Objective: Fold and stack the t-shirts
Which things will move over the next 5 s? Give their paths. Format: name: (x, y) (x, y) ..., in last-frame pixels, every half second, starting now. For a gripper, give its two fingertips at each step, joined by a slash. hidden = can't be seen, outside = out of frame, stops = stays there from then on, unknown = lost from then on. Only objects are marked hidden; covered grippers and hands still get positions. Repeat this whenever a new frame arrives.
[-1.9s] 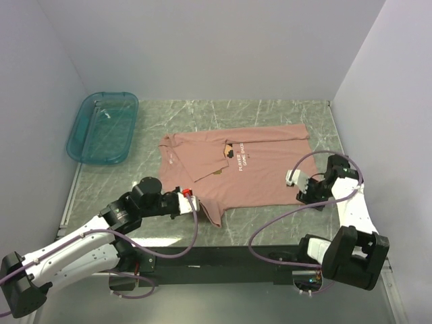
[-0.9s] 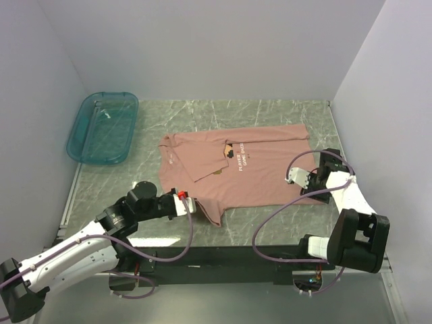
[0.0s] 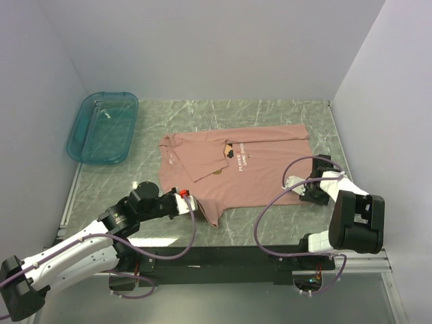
pink printed t-shirt: (237, 169) (237, 169) (236, 169) (237, 166) (237, 163) (237, 158) (237, 156) (237, 155) (237, 155) (236, 159) (237, 159)
robot's left gripper: (196, 199)/(196, 199) (196, 199)/(196, 199) (194, 197)/(194, 197) (186, 182)/(186, 182) (181, 167)/(181, 167) (175, 154)/(175, 154) (177, 147)/(177, 147) (179, 146)/(179, 146) (179, 145)/(179, 145) (176, 169)/(176, 169) (178, 168)/(178, 168)
robot's right gripper: (322, 204)/(322, 200) (318, 202)/(318, 202) (311, 190)/(311, 190) (309, 182)/(309, 182) (310, 174)/(310, 174) (313, 171)/(313, 171) (312, 162)/(312, 162) (313, 153)/(313, 153) (311, 157)/(311, 157) (316, 176)/(316, 176) (316, 166)/(316, 166)

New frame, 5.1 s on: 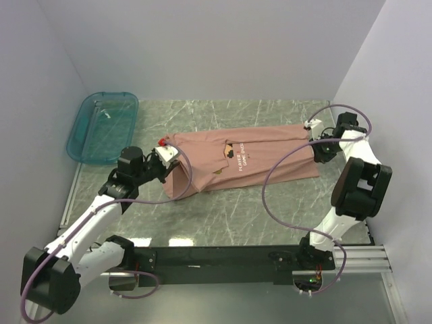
robot's left gripper: (179, 162)/(179, 162) (181, 154)/(181, 154) (179, 147)/(179, 147) (178, 146)/(178, 146) (178, 144)/(178, 144) (179, 141)/(179, 141) (181, 137)/(181, 137) (184, 134)/(184, 134) (188, 129)/(188, 129) (191, 128)/(191, 128) (190, 123)/(193, 128)
robot's right gripper: (316, 161)/(316, 161) (313, 156)/(313, 156) (310, 159)/(310, 159) (308, 154)/(308, 154) (307, 154)/(309, 153) (298, 142)/(301, 141) (287, 153)/(289, 152) stops

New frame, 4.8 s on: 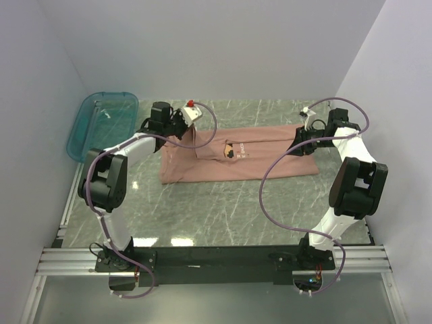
robot's left gripper: (192, 126)/(192, 126) (180, 110)/(192, 120) (123, 124)/(148, 125) (121, 152)/(145, 151) (121, 152)/(145, 151) (121, 152)/(145, 151) (122, 152)/(146, 151) (122, 152)/(146, 151) (126, 153)/(149, 152) (154, 184)/(165, 173) (162, 184)/(170, 173)
robot's right gripper: (286, 153)/(289, 152) (273, 156)/(276, 154) (208, 150)/(211, 143) (196, 153)/(200, 146) (193, 158)/(196, 152) (197, 161)/(198, 158) (201, 152)/(201, 152) (214, 142)/(215, 140) (220, 141)/(229, 131) (241, 180)/(242, 167) (242, 184)/(243, 171)

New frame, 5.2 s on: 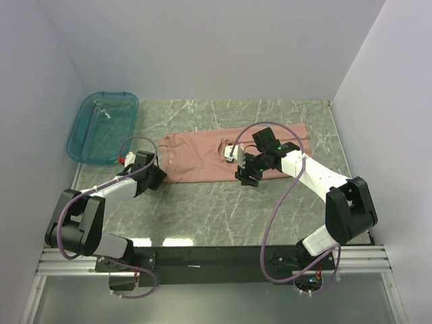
pink printed t-shirt: (237, 154) (237, 154) (237, 154) (237, 154) (237, 154) (244, 162) (248, 167) (250, 169) (242, 168) stops
robot's left gripper: (161, 181)/(166, 175) (156, 181)/(159, 178) (152, 180)/(158, 173) (154, 178)/(164, 169) (156, 185)/(165, 176) (155, 188)/(165, 178) (161, 195)/(168, 184) (171, 183)/(172, 181) (160, 165)/(161, 163) (151, 147)/(165, 139) (130, 156)/(150, 148)
robot's right gripper: (242, 184)/(243, 171) (245, 183)/(247, 171) (251, 184)/(253, 171) (269, 181)/(272, 168) (270, 179)/(271, 171) (274, 180)/(274, 180) (281, 200)/(282, 192) (261, 176)/(265, 167) (250, 159)/(255, 153) (207, 133)/(219, 132) (209, 134)/(222, 134)

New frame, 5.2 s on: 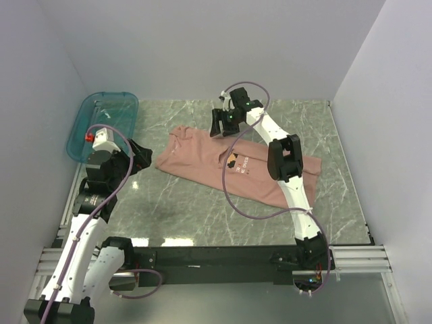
pink printed t-shirt: (240, 167) (240, 167) (254, 161) (261, 161) (267, 160) (263, 159) (253, 156) (239, 153) (238, 153) (236, 156) (233, 159)
robot's left gripper: (130, 159)/(150, 150) (131, 160)/(151, 152) (149, 166)/(166, 159) (180, 164)/(193, 156) (197, 142)/(205, 134) (204, 130)/(206, 128) (193, 132)/(193, 132) (166, 135)/(170, 131) (132, 111)/(152, 103) (129, 149)/(149, 142) (137, 155)/(156, 152)
robot's right gripper: (210, 137)/(222, 136) (219, 139)/(219, 139) (243, 127)/(243, 127) (270, 126)/(281, 128) (273, 132)/(288, 125) (272, 141)/(282, 135) (272, 141)/(283, 135) (247, 165)/(256, 153) (248, 201)/(253, 187) (253, 201)/(254, 195) (253, 201)/(253, 201)

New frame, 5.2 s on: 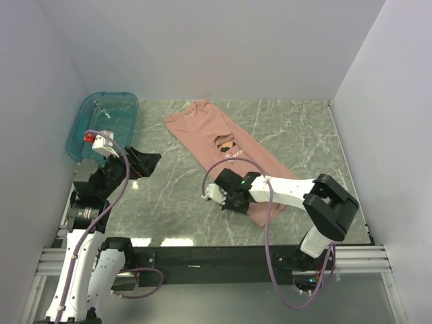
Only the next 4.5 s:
pink printed t-shirt: (232, 160) (226, 171) (225, 173) (225, 173) (225, 173) (225, 173) stops
robot's left gripper: (142, 155)/(159, 154) (144, 155)/(161, 156) (203, 188)/(215, 201) (227, 225)/(234, 245) (230, 225)/(235, 242) (236, 230)/(237, 233) (231, 233)/(231, 233) stops
robot's right gripper: (241, 209)/(241, 209) (216, 225)/(215, 213) (270, 203)/(272, 186) (280, 226)/(276, 211) (280, 225)/(276, 210) (277, 227)/(273, 214) (275, 224)/(270, 214) (274, 225)/(270, 215) (273, 229)/(268, 220) (271, 229)/(268, 224)

